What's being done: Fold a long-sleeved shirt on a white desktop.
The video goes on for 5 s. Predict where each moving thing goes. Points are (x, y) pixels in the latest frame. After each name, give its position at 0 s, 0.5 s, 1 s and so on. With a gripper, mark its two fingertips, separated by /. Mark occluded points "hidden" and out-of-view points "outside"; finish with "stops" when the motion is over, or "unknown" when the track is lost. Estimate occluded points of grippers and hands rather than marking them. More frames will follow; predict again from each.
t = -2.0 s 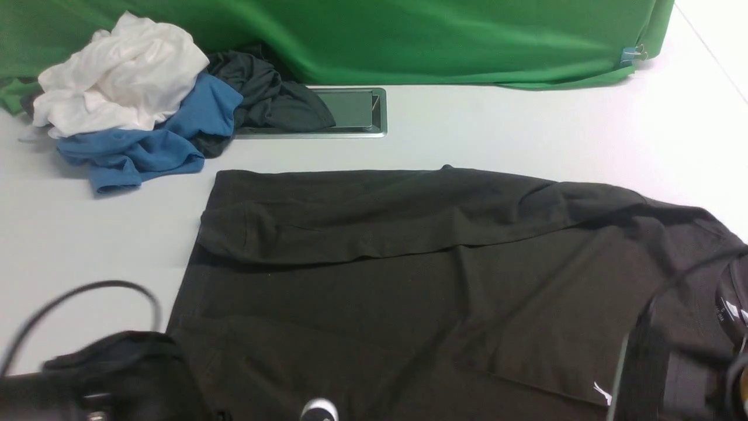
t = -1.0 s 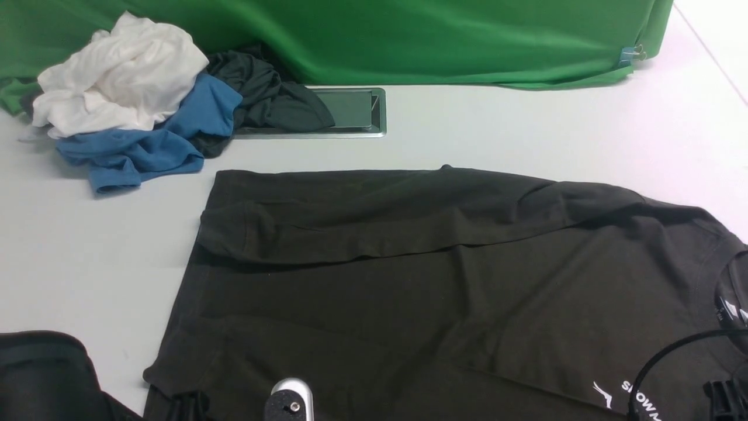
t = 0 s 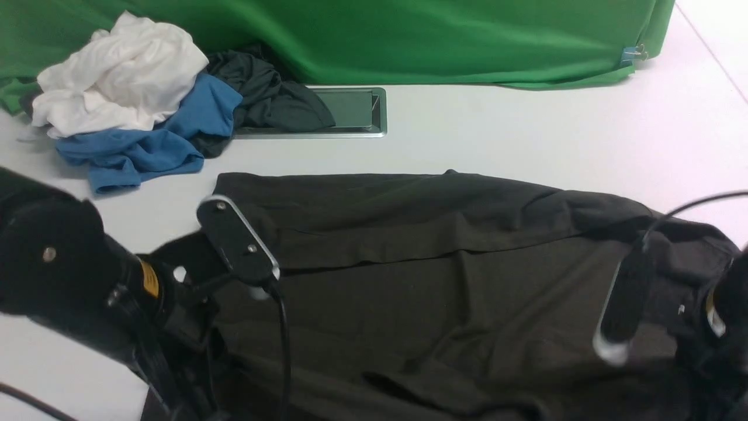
dark long-sleeved shirt: (453, 311) (451, 295) (450, 273) (450, 254) (450, 238) stops
robot's left gripper: (222, 370)/(224, 373) (246, 284)/(248, 286) (227, 198)/(228, 199) (227, 174)/(228, 176) (239, 153)/(240, 155) (234, 122)/(251, 142) (240, 168)/(242, 170) (236, 197)/(251, 205) (166, 156)/(178, 161) (319, 188)/(319, 188) (358, 124)/(359, 125)
robot's right gripper: (698, 377)/(699, 371) (668, 285)/(671, 281) (644, 228)/(646, 224) (632, 170)/(635, 167) (611, 165)/(614, 162) (603, 149)/(633, 132) (522, 200)/(524, 199) (518, 218)/(520, 217) (519, 218)/(520, 217) (510, 185)/(512, 184) (540, 180)/(544, 178)

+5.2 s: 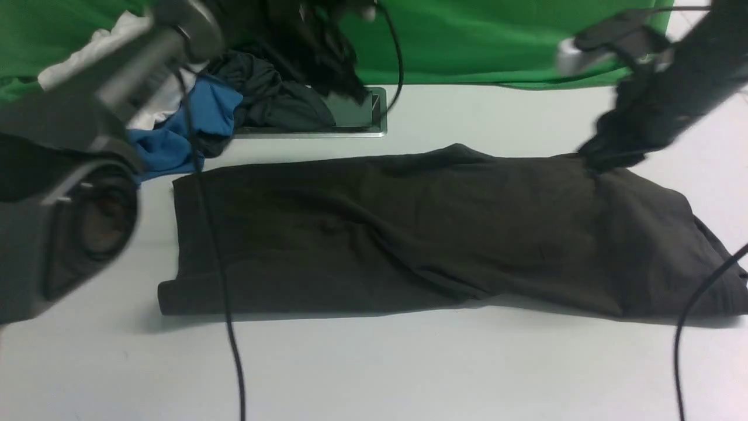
dark long-sleeved shirt: (448, 239) (448, 239) (448, 239) (445, 240) (441, 243) (439, 245) (436, 248) (467, 252) (527, 257) (513, 250) (493, 241)
robot's left gripper: (347, 93)/(348, 94) (336, 175)/(337, 176) (267, 265)/(268, 266) (256, 293)/(257, 294) (226, 293)/(227, 293) (222, 278)/(223, 279) (271, 243)/(272, 244) (282, 249)/(283, 250) (279, 241)/(280, 242) (254, 180)/(255, 181) (201, 188)/(202, 190)
robot's right gripper: (592, 165)/(605, 159) (698, 224)/outside (667, 255)/(713, 257) (677, 264)/(694, 264) (716, 257)/(720, 257) (707, 246)/outside (691, 269)/(742, 274) (734, 268)/(744, 268) outside (725, 107)/(735, 108) (547, 78)/(555, 78)

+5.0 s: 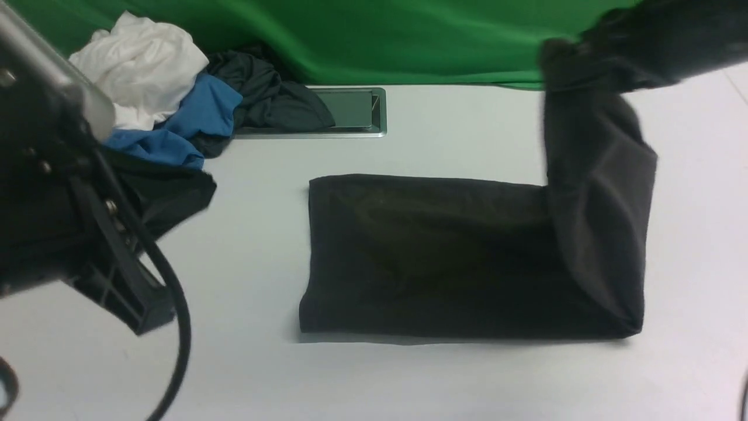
dark long-sleeved shirt: (493, 241) (463, 246) (448, 252) (443, 256) stops
robot's left gripper: (201, 188)/(202, 190) (204, 214)/(205, 215) (203, 212)/(205, 214) (205, 226)/(206, 227) (290, 224)/(291, 225) (308, 282)/(309, 283) (234, 92)/(236, 93) (99, 225)/(102, 227) (146, 351)/(148, 352) (157, 384)/(159, 385) (156, 385)/(158, 386)
robot's right gripper: (547, 78)/(555, 78) (392, 137)/(400, 136) (319, 180)/(327, 179) (341, 159)/(375, 153) (547, 180)/(553, 179) (542, 188)/(547, 187) (652, 88)/(658, 87) outside outside outside outside

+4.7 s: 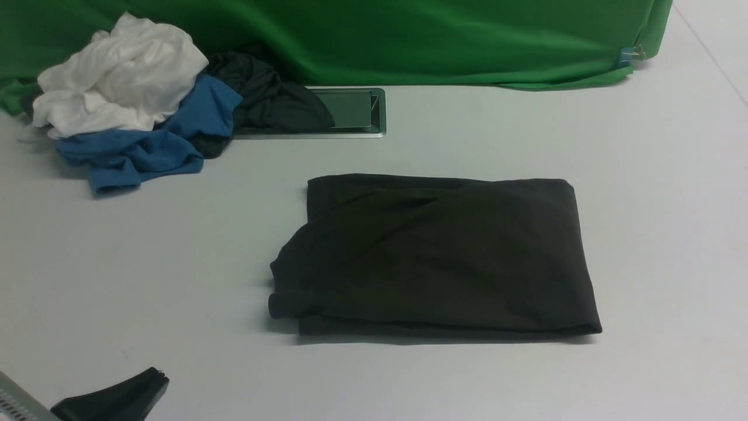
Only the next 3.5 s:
robot's left gripper: (157, 384)/(158, 385) (156, 385)/(158, 386) (156, 385)/(158, 386) (154, 381)/(155, 383) (32, 329)/(34, 330) (59, 358)/(61, 358) stops

